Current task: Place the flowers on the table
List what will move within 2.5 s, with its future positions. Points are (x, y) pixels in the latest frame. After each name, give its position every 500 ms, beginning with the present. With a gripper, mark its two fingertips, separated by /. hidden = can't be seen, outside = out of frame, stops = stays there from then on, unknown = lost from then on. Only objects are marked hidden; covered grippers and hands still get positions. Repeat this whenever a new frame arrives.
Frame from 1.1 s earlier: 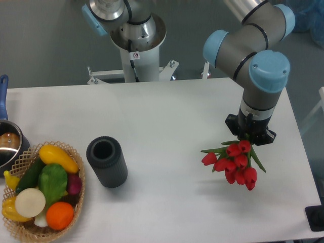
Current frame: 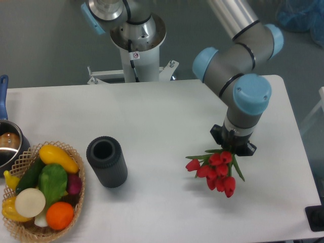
bunch of red tulips: (219, 167) (205, 172) (201, 172) stops
gripper: (231, 153)/(227, 151) (217, 161)/(212, 158) (222, 167)/(205, 155) (231, 169)/(207, 154) (247, 156)/(220, 143) (265, 143)/(236, 132)

